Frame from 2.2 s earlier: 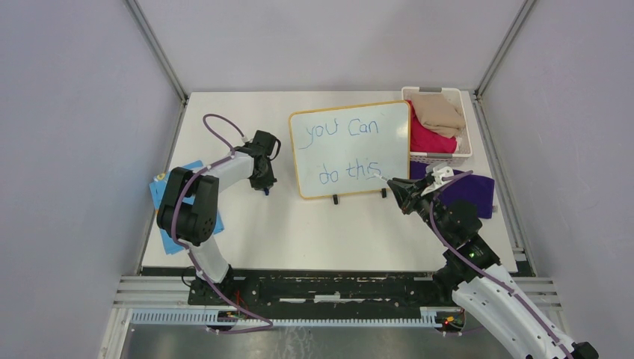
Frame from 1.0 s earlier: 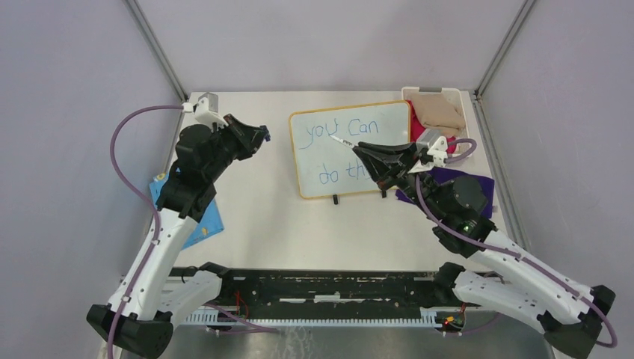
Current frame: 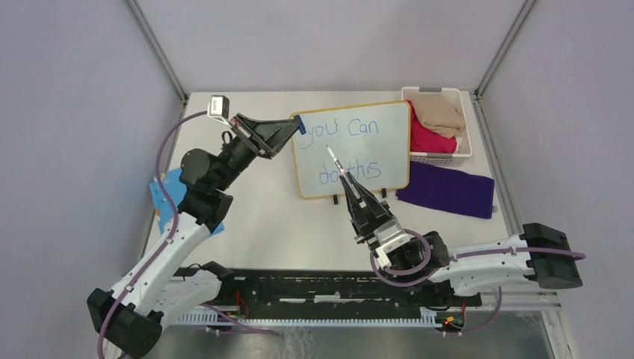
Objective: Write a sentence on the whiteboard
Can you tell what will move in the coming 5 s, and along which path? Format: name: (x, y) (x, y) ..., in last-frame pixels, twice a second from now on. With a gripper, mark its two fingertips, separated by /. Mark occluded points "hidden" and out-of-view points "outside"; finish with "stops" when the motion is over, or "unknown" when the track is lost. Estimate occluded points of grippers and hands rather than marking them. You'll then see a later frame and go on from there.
white marker pen: (341, 170) (334, 168) (327, 167) (322, 166) (319, 165) (317, 165) (317, 164) (316, 164) (315, 163) (310, 162) (303, 159)
robot's right gripper: (341, 176)/(345, 174) (336, 175)/(339, 173) (328, 172)/(332, 170) (321, 172)/(325, 170) (319, 171)/(322, 169) (317, 172)/(321, 170) (317, 171)/(321, 169) (316, 172)/(320, 169) (314, 171)/(318, 169) (311, 167)/(314, 165) (301, 165)/(305, 163)

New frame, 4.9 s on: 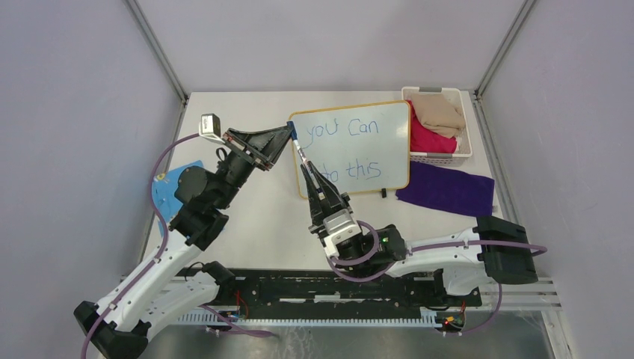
white marker pen: (303, 159) (301, 159) (299, 158) (296, 158) (297, 157) (303, 155) (322, 154) (334, 160) (332, 163) stops
blue marker cap: (292, 131) (289, 132) (287, 132) (284, 132) (284, 132) (289, 131) (305, 130) (315, 137) (312, 140) stops
robot's left gripper: (293, 128)/(292, 127) (290, 129)/(289, 128) (286, 130)/(286, 130) (285, 129)/(285, 128) (283, 128)/(283, 127) (290, 137)/(288, 135) (288, 130)/(286, 126) (311, 127)/(311, 128) (309, 124)/(308, 127) (310, 126)/(309, 129) (311, 129)/(311, 130)
robot's right gripper: (302, 165)/(305, 163) (301, 165)/(304, 163) (298, 166)/(302, 164) (295, 162)/(298, 160) (293, 155)/(297, 154) (300, 154)/(304, 153) (326, 157)/(330, 155) (336, 164)/(339, 162) (335, 166)/(338, 163) (329, 167)/(332, 165) (329, 166)/(332, 164)

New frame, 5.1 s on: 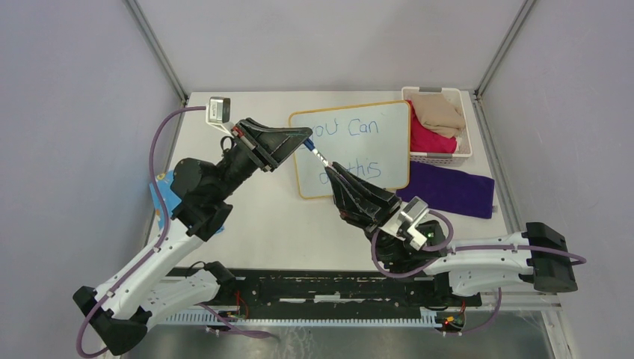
white marker pen: (328, 165) (326, 162) (323, 159) (319, 155) (321, 157) (324, 162) (327, 167) (330, 172) (331, 173) (326, 172) (319, 179)
blue marker cap: (308, 143) (307, 140) (303, 137) (299, 132) (299, 135) (302, 141) (304, 146) (306, 152) (306, 153) (302, 153) (302, 160)
robot's left gripper: (311, 129)/(311, 130) (312, 127)/(311, 128) (316, 128)/(316, 128) (330, 153)/(330, 155) (314, 151)/(319, 159) (313, 149)/(322, 159) (320, 152)/(323, 159) (319, 151)/(320, 157) (321, 153)/(320, 155) (318, 154)/(319, 155) (317, 165)/(319, 167)
robot's right gripper: (329, 166)/(332, 163) (328, 162)/(331, 160) (326, 160)/(329, 157) (321, 154)/(324, 152) (323, 159)/(326, 156) (326, 169)/(329, 166) (332, 172)/(334, 169) (333, 175)/(335, 172) (335, 176)/(337, 173) (328, 189)/(344, 167) (318, 199)/(331, 176)

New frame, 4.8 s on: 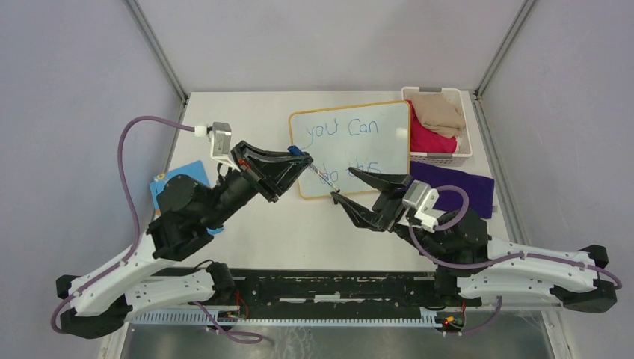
white marker pen: (317, 172) (321, 191) (318, 196) (313, 196) (315, 196) (326, 194) (325, 195) (324, 195) stops
blue marker cap: (296, 152) (310, 172) (308, 180) (304, 183) (308, 183) (320, 180) (320, 180) (318, 180) stops
robot's left gripper: (312, 154)/(313, 156) (323, 179)/(325, 181) (315, 181)/(316, 184) (304, 172)/(314, 187) (311, 171)/(314, 175) (328, 174)/(328, 174) (326, 172)/(329, 177) (316, 179)/(327, 197) (319, 181)/(328, 195) (324, 193)/(324, 193) (324, 190)/(327, 196)
robot's right gripper: (331, 193)/(346, 169) (305, 202)/(314, 184) (309, 197)/(310, 194) (307, 200)/(308, 198) (306, 199)/(307, 198) (315, 196)/(316, 195) (317, 194)/(317, 193) (314, 192)/(315, 191) (310, 200)/(310, 198) stops

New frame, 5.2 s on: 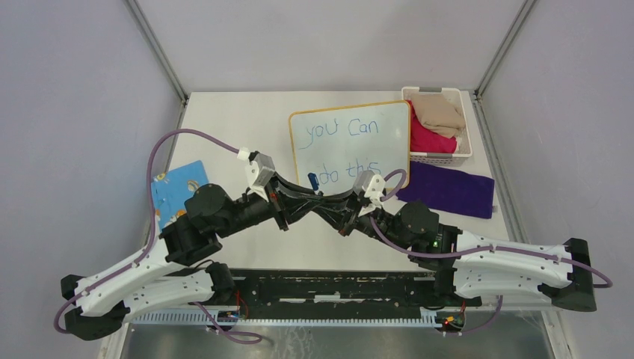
white marker pen: (319, 195) (315, 194) (305, 189) (293, 185) (267, 181) (252, 182) (252, 176) (253, 177) (256, 179) (265, 183) (269, 185)
blue marker cap: (313, 181) (309, 178) (300, 172) (290, 167) (276, 163) hidden hidden hidden hidden hidden hidden
robot's left gripper: (325, 193)/(326, 194) (320, 189)/(320, 189) (309, 186)/(309, 186) (298, 180)/(298, 180) (257, 169)/(257, 169) (248, 178)/(248, 178) (251, 169)/(251, 169) (252, 174)/(252, 174) (254, 172)/(254, 172) (265, 177)/(265, 177) (270, 181)/(270, 181)
robot's right gripper: (308, 203)/(309, 201) (303, 216)/(313, 195) (316, 215)/(328, 191) (317, 217)/(329, 194) (323, 212)/(338, 190) (341, 208)/(359, 188) (354, 201)/(375, 185) (364, 195)/(387, 181) (359, 196)/(381, 181) stops

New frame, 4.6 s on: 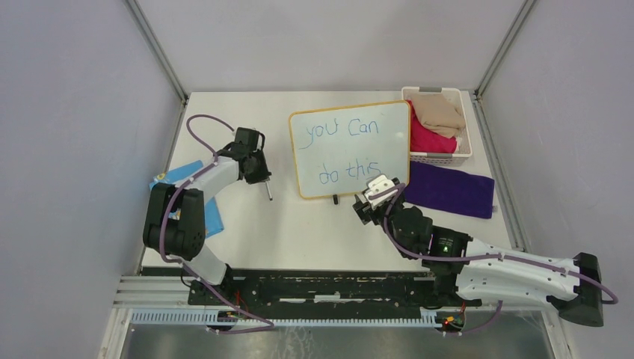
robot's left gripper: (266, 178)/(266, 178) (271, 181)/(271, 181) (272, 181)/(273, 181) (271, 184)/(274, 183) (270, 185)/(273, 184) (268, 183)/(269, 182) (265, 181)/(268, 180) (258, 183)/(273, 180) (242, 158)/(269, 151) (241, 152)/(269, 147) (247, 154)/(275, 149)
robot's right gripper: (355, 194)/(376, 180) (360, 191)/(381, 180) (362, 191)/(382, 181) (362, 191)/(382, 181) (363, 192)/(383, 181) (363, 192)/(384, 181) (363, 192)/(384, 182) (361, 195)/(382, 183) (359, 191)/(379, 180) (375, 198)/(390, 194) (379, 200)/(392, 198)

